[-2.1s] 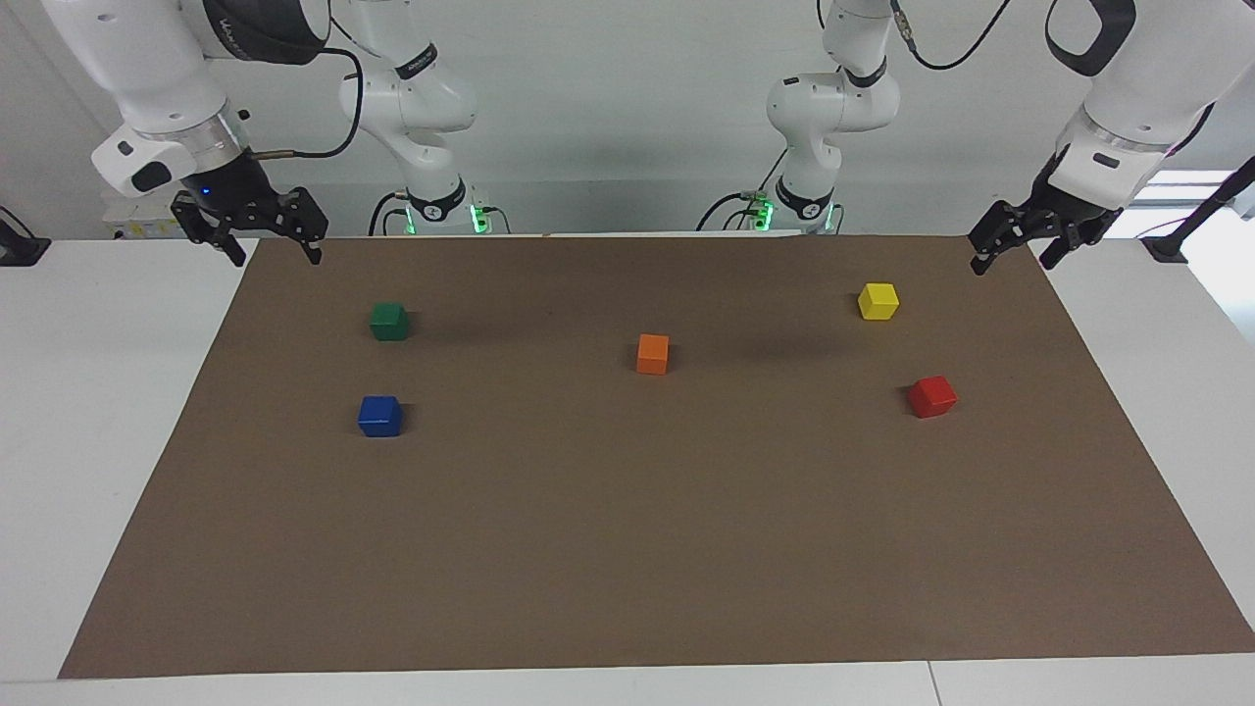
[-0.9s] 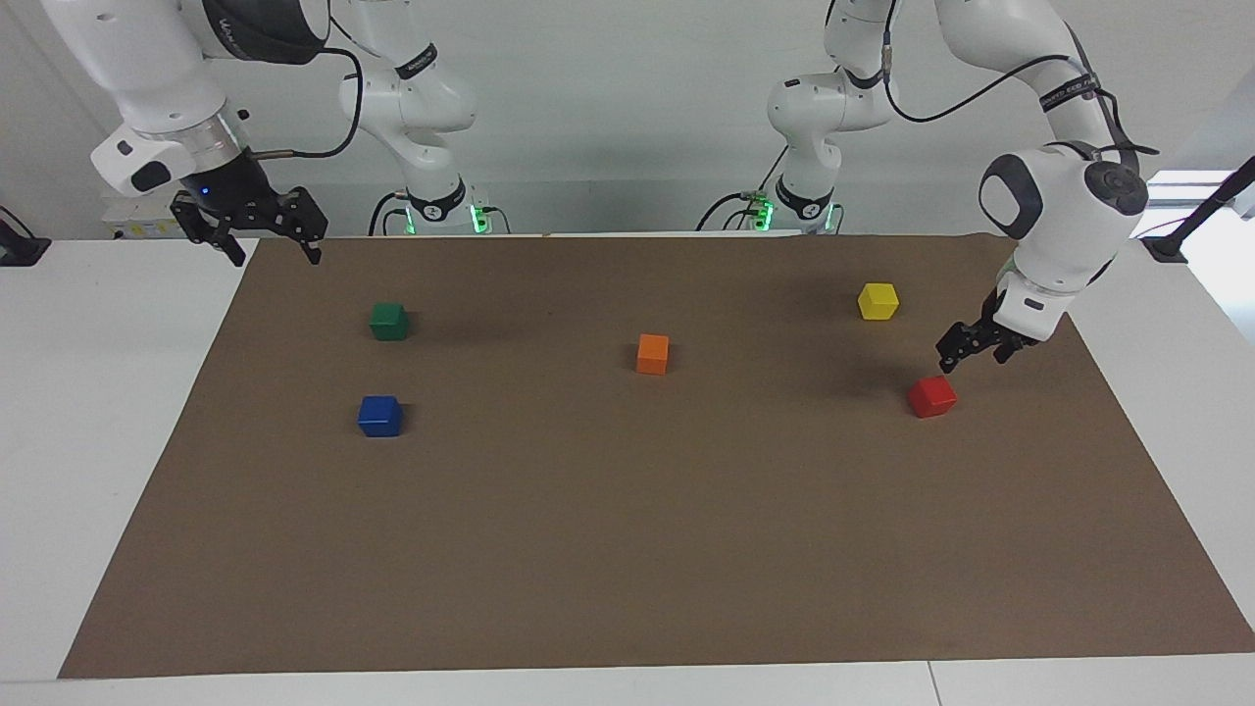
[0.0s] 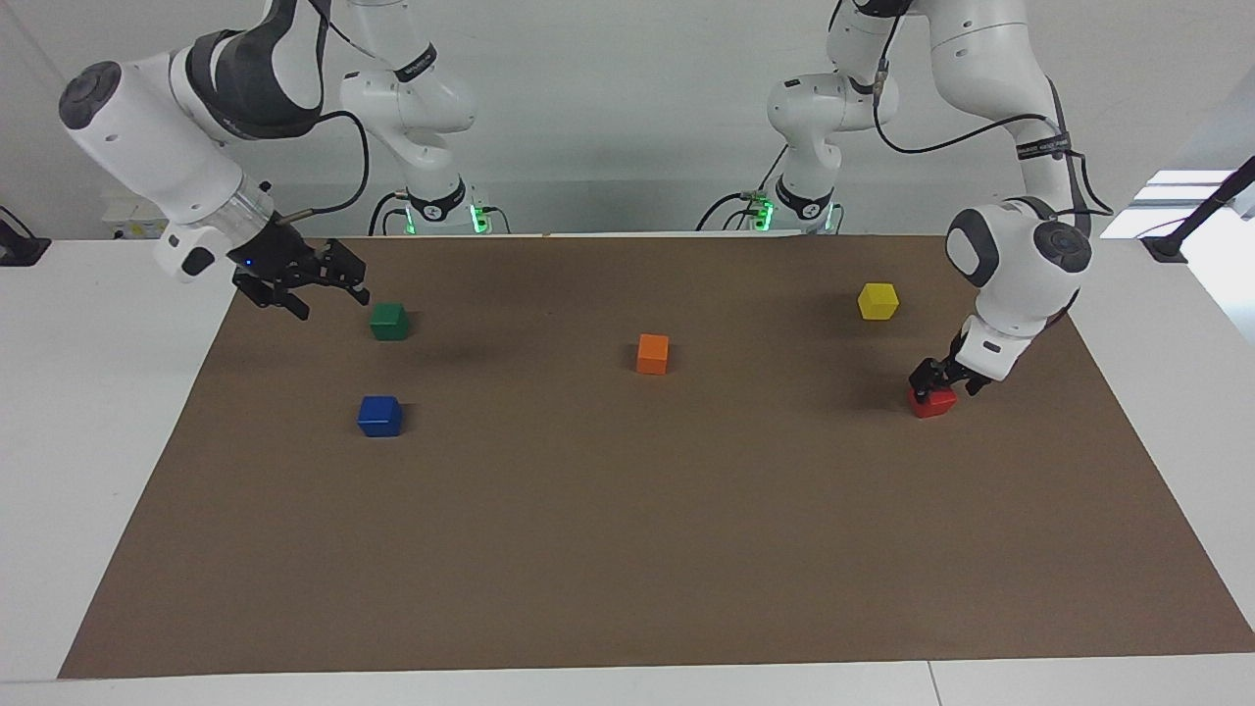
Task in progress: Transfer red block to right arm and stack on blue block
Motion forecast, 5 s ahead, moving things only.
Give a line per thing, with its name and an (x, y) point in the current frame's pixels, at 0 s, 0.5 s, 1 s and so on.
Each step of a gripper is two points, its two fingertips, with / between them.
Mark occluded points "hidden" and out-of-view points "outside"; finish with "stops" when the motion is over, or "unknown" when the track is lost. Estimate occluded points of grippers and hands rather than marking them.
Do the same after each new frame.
red block: (931, 396) (933, 389) (878, 299) (751, 224) (664, 211) (634, 219) (628, 217) (624, 209) stops
robot's left gripper: (924, 398)/(973, 389) (926, 403)/(953, 398) (887, 328)/(908, 313) (738, 234)/(746, 212) (643, 234)/(642, 207) (635, 243)/(632, 218) (630, 237)/(628, 212) (628, 229)/(627, 205) stops
robot's right gripper: (306, 312)/(362, 299) (387, 342)/(418, 312) (451, 312)/(458, 265) (506, 267)/(488, 213) (566, 253)/(532, 206) (602, 223)/(560, 185) (630, 228)/(582, 197) (632, 232)/(582, 199) (635, 239)/(587, 204) (639, 220)/(609, 199) (640, 220)/(609, 200)

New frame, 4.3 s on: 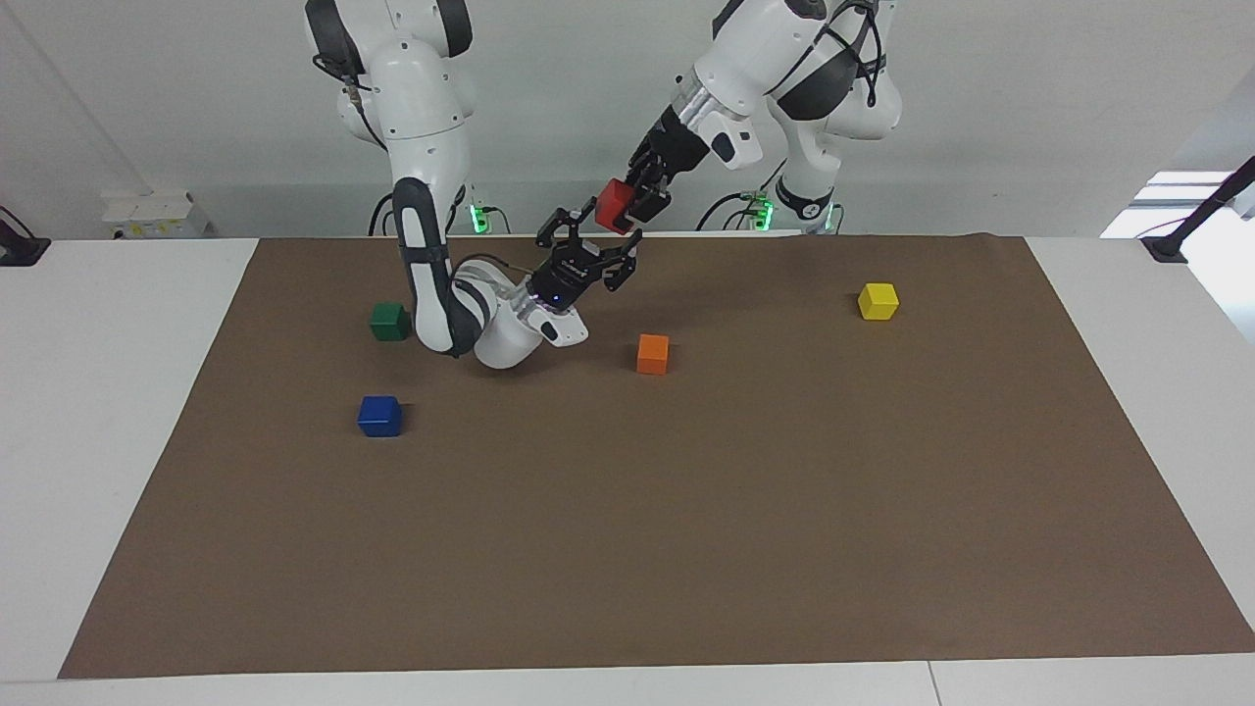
red block: (616, 204) (619, 205) (623, 209) (624, 206) (610, 224) (580, 252) (515, 284) (437, 315) (377, 346) (365, 377) (367, 388)
robot's left gripper: (617, 225)/(617, 201) (619, 227)/(618, 203) (674, 253)/(664, 210) (822, 296)/(820, 262) (917, 315)/(949, 287) (947, 303)/(1001, 284) (932, 295)/(991, 283) (922, 292)/(981, 280) (922, 291)/(981, 280) (922, 295)/(982, 285) (907, 292)/(966, 285)
robot's right gripper: (640, 232)/(595, 201) (639, 220)/(609, 199) (640, 221)/(611, 201) (643, 208)/(614, 186) (632, 237)/(614, 207) (582, 271)/(586, 241) (485, 304)/(510, 287) (403, 326)/(435, 316) (359, 353)/(392, 345) (349, 378)/(383, 374) (350, 389)/(384, 385)

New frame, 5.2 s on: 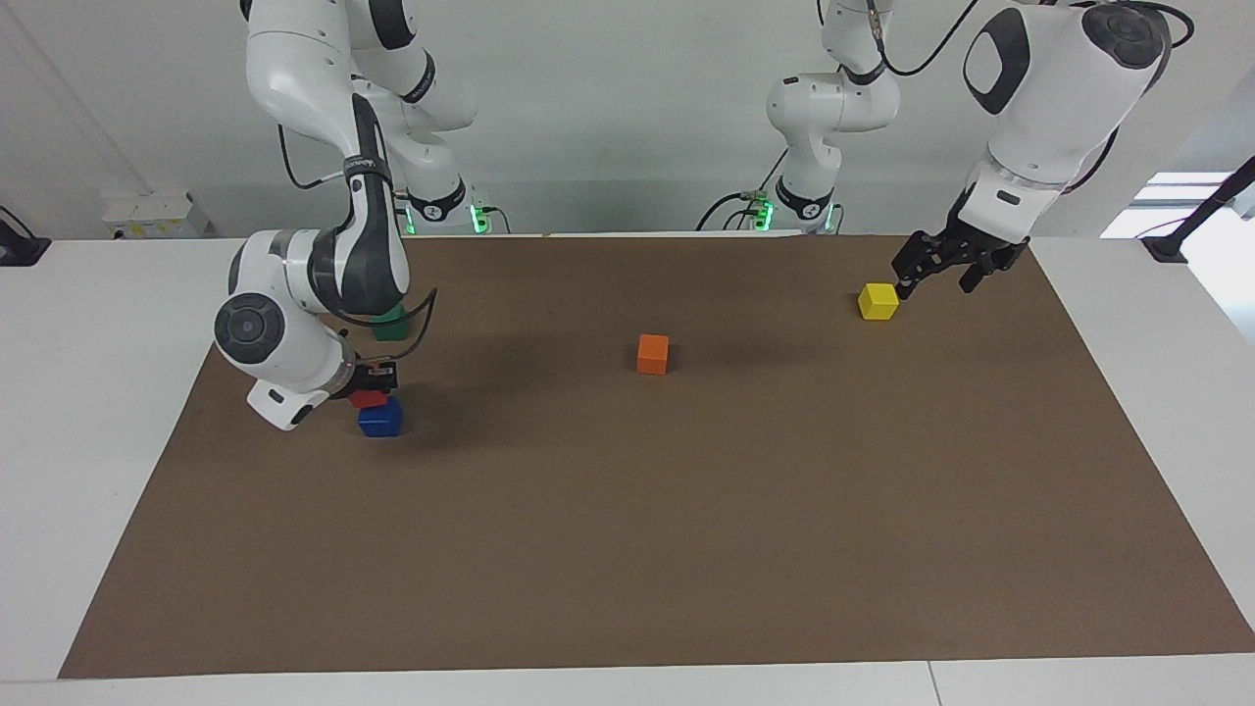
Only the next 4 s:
robot's right gripper: (351, 392)/(384, 388) (349, 397)/(382, 394) (355, 398)/(387, 395) (355, 399)/(387, 395) (346, 410)/(398, 405) (330, 401)/(387, 396) (264, 325)/(337, 312) (244, 250)/(318, 238) (240, 252)/(312, 244)

